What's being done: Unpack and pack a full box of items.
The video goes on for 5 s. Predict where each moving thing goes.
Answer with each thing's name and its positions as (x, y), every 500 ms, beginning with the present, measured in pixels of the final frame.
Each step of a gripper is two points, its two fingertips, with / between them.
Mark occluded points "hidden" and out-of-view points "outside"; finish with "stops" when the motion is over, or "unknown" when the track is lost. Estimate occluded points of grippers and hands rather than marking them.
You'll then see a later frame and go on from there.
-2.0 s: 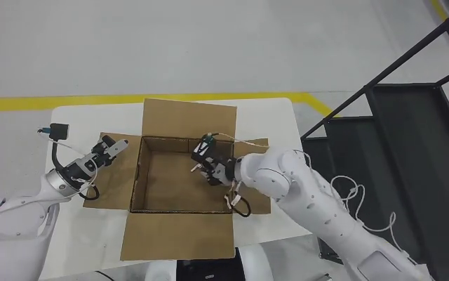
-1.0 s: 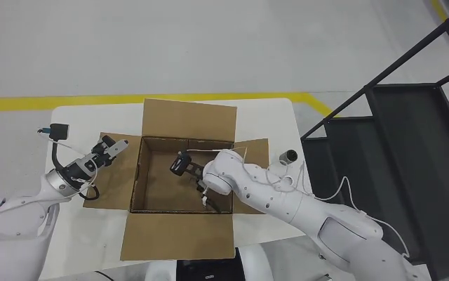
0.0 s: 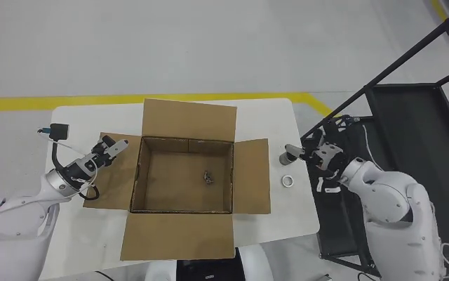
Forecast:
silver metal ring: (288, 181) (288, 181) (288, 181) (287, 181) (286, 181) (285, 181) (290, 167) (297, 150) (229, 154) (192, 174) (194, 180)
robot's right gripper: (283, 149)/(314, 134) (293, 177)/(326, 172) (285, 185)/(309, 183) (288, 184)/(295, 184) (286, 182)/(293, 183) (287, 181)/(288, 181) (296, 176)/(296, 176) (300, 148)/(301, 148) (227, 151)/(228, 150) (193, 169)/(194, 169) (197, 175)/(197, 174)

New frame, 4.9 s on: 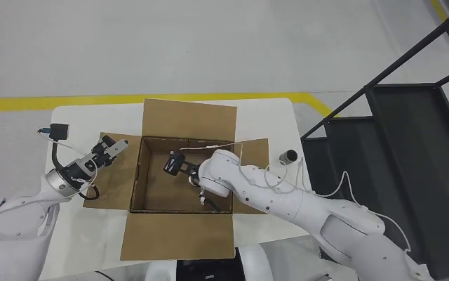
grey hollow metal cylinder: (288, 157) (288, 157) (288, 157) (288, 157) (288, 157) (288, 157) (288, 157) (287, 157) (292, 144) (274, 112) (179, 176)
robot's right gripper: (197, 174)/(197, 174) (193, 175)/(194, 172) (175, 182)/(197, 149) (247, 141)/(276, 119) (282, 142)/(316, 138) (278, 156)/(312, 154) (270, 156)/(300, 157) (279, 155)/(293, 155) (287, 141)/(300, 141) (270, 114)/(285, 109) (178, 181)/(186, 164)

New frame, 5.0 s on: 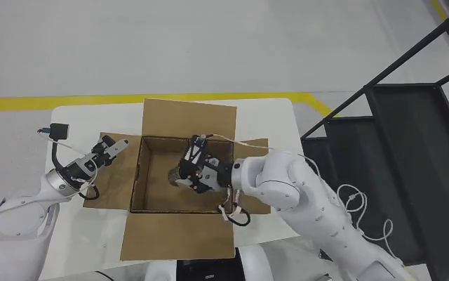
brown cardboard box: (182, 176) (182, 176) (182, 176) (182, 175) (182, 175) (182, 175) (182, 175) (187, 176) (193, 177) (196, 178) (196, 178)
small metal bracket: hidden hidden hidden hidden (208, 178) (208, 178) (208, 178) (213, 181) (217, 182) hidden hidden
silver metal ring: hidden hidden (192, 178) (193, 177) (193, 177) (193, 177) (193, 177) (200, 178) (205, 178) stops
grey hollow metal cylinder: (179, 176) (178, 174) (178, 173) (178, 171) (178, 170) (178, 170) (178, 170) (186, 170) (192, 171) stops
robot's left gripper: (118, 140)/(126, 144) (118, 140)/(126, 144) (118, 140)/(126, 144) (118, 140)/(126, 144) (117, 139)/(127, 142) (85, 143)/(91, 138) (82, 153)/(93, 143) (119, 144)/(119, 135) (141, 133)/(132, 131) (178, 145)/(177, 143) (186, 148)/(190, 146)
robot's right gripper: (178, 181)/(186, 164) (167, 180)/(173, 165) (171, 178)/(177, 165) (170, 180)/(181, 159) (170, 188)/(189, 151) (243, 167)/(241, 151) (285, 160)/(287, 159) (258, 180)/(264, 175) (238, 184)/(241, 177) (226, 192)/(233, 184) (218, 197)/(230, 187)

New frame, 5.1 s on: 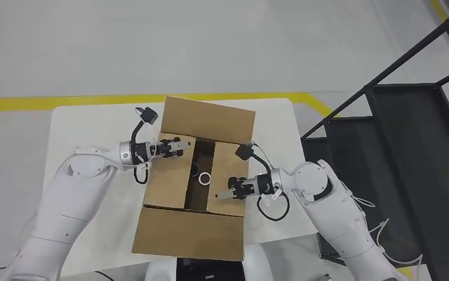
brown cardboard box: (196, 178) (196, 178) (196, 178) (196, 164) (192, 153) (192, 148) (192, 147) (192, 147) (194, 151) (194, 162) (194, 168)
grey hollow metal cylinder: (192, 171) (192, 171) (192, 171) (191, 171) (186, 165) (185, 162) (185, 161) (185, 161) (187, 163) hidden hidden
robot's left gripper: (185, 146)/(188, 144) (170, 131)/(170, 129) (155, 117)/(155, 116) (146, 120)/(147, 120) (148, 122)/(151, 123) (152, 124)/(156, 125) (138, 106)/(145, 107) (144, 103)/(160, 103) (164, 97)/(174, 100) (172, 105)/(178, 114) (166, 117)/(166, 128)
robot's right gripper: (217, 197)/(230, 187) (245, 203)/(253, 192) (237, 248)/(248, 233) (234, 248)/(237, 237) (234, 217)/(230, 217) (225, 191)/(225, 189) (213, 189)/(223, 185) (212, 193)/(222, 185) (211, 196)/(222, 187) (207, 197)/(219, 187) (208, 195)/(222, 185)

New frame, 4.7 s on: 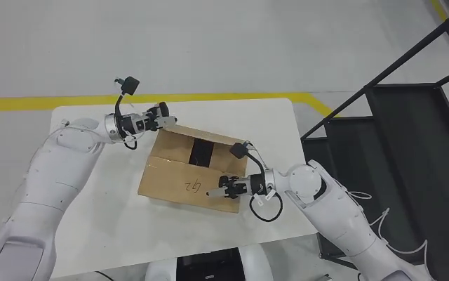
clear tape strip: hidden hidden hidden hidden (263, 178) (263, 178) (263, 178) (266, 176) (275, 171) (283, 166) (263, 163)
robot's left gripper: (172, 110)/(175, 121) (170, 130)/(168, 139) (169, 152)/(169, 152) (165, 153)/(165, 149) (161, 151)/(162, 148) (161, 151)/(162, 148) (161, 151)/(162, 148) (161, 151)/(162, 148) (161, 151)/(162, 148) (163, 152)/(169, 149) (165, 154)/(171, 152)
robot's right gripper: (208, 195)/(221, 185) (209, 194)/(224, 184) (211, 190)/(230, 181) (223, 177)/(243, 169) (264, 186)/(289, 173) (256, 184)/(280, 168) (255, 180)/(276, 168) (266, 174)/(267, 174) (275, 173)/(275, 173) (293, 155)/(293, 155) (263, 149)/(262, 149)

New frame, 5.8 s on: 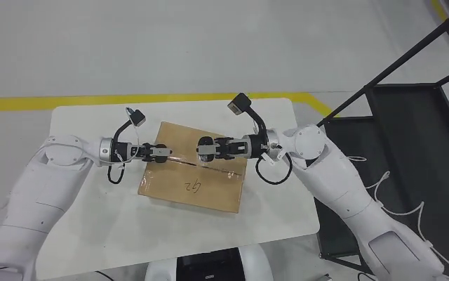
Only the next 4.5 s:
clear tape strip: (203, 162) (192, 162) (183, 162) (173, 163) (167, 163) (166, 162) (166, 162) (168, 163) stops
robot's left gripper: (166, 155)/(170, 152) (166, 155)/(170, 152) (162, 152)/(164, 149) (146, 144)/(145, 141) (142, 147)/(140, 145) (139, 148)/(137, 146) (145, 149)/(143, 148) (180, 156)/(180, 162) (196, 159)/(210, 168) (168, 157)/(183, 162)
robot's right gripper: (196, 151)/(196, 151) (184, 151)/(184, 151) (180, 154)/(180, 154) (174, 157)/(175, 157) (164, 157)/(173, 157) (158, 149)/(177, 146) (163, 158)/(183, 150) (198, 174)/(213, 169) (223, 176)/(236, 175) (219, 176)/(233, 173)

